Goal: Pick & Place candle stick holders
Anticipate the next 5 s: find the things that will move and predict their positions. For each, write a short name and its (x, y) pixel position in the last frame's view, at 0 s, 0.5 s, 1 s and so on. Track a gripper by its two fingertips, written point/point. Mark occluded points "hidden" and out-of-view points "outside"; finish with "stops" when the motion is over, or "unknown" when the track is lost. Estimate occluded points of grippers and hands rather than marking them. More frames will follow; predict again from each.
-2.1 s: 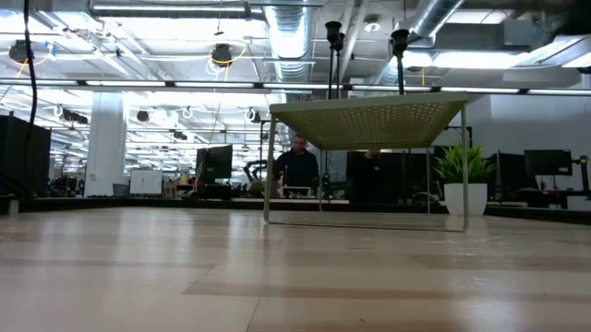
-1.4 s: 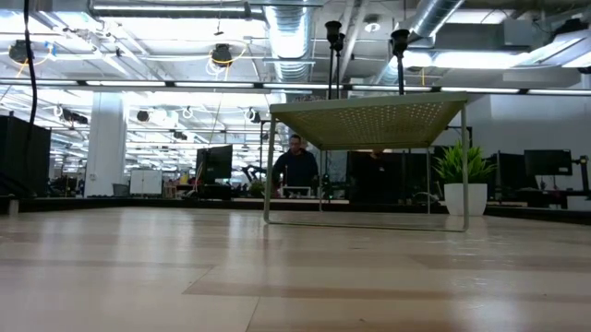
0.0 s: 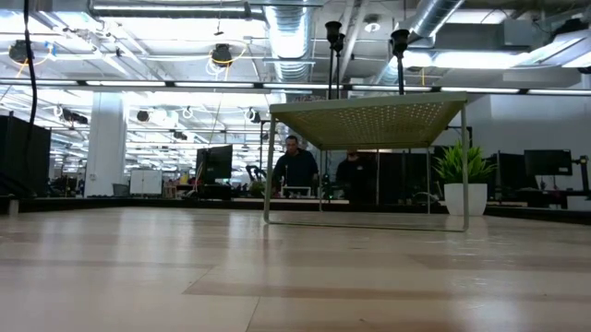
orange patterned candle holder: hidden hidden hidden hidden hidden hidden hidden hidden (459, 78) (435, 83) (419, 86)
right gripper: outside outside outside outside outside outside (589, 95)/(582, 88) (534, 88)/(521, 84) (460, 84)/(452, 83) (432, 90)/(431, 87) (414, 94)/(417, 90)

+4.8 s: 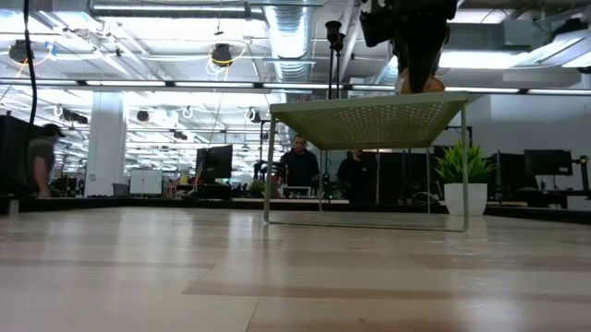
orange patterned candle holder: (420, 86) (416, 87) (414, 89) (411, 90) (411, 92) stops
left gripper: outside outside outside outside outside outside (225, 30)/(259, 0) (226, 72)/(274, 41) (228, 90)/(275, 62) (257, 99)/(281, 86) (283, 107)/(287, 105)
right gripper: (416, 93)/(418, 89) (412, 94)/(415, 91) (407, 98)/(412, 93) (406, 98)/(411, 94) (409, 95)/(409, 93) (412, 90)/(406, 90) outside (432, 58)/(438, 59) (423, 72)/(428, 74) (428, 75)/(433, 77) (429, 81)/(435, 82)

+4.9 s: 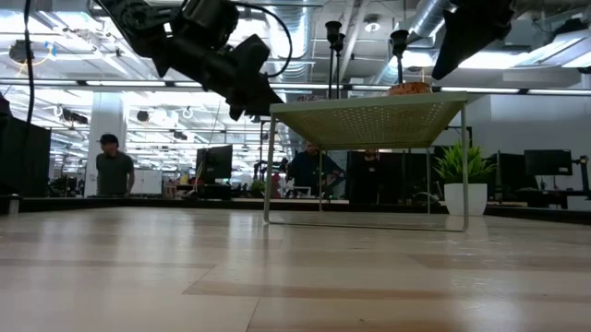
orange patterned candle holder: (410, 94) (398, 96) stops
left gripper: (281, 107)/(285, 105) (290, 105)/(295, 104) (295, 106)/(299, 105) (275, 96)/(281, 92) (186, 81)/(203, 75) (96, 66)/(125, 57) (76, 59)/(108, 52) (74, 55)/(105, 50) stops
right gripper: (431, 77)/(437, 79) (422, 93)/(428, 94) (427, 64)/(432, 65) (521, 52)/(528, 53) outside outside outside outside outside outside outside

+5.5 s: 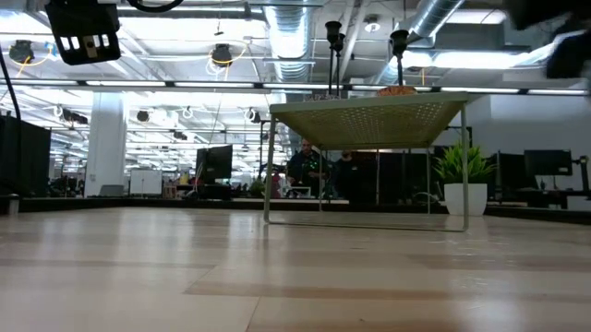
dark blue floral candle holder: hidden hidden (342, 51) (331, 65) (331, 76) (328, 87) (325, 89) (323, 91) (318, 92) stops
left gripper: (74, 55)/(105, 50) (74, 55)/(105, 50) (74, 55)/(105, 50) (74, 55)/(105, 50) (74, 55)/(105, 50) (74, 55)/(106, 49) (76, 53)/(107, 48) (76, 53)/(107, 48) (76, 53)/(107, 48) (35, 49)/(65, 45) outside
right gripper: outside outside (332, 82)/(347, 68) (321, 89)/(334, 82) (312, 88)/(329, 92) (309, 101)/(326, 100) (315, 93)/(329, 90) (333, 76)/(338, 73) (333, 80)/(337, 79) outside outside

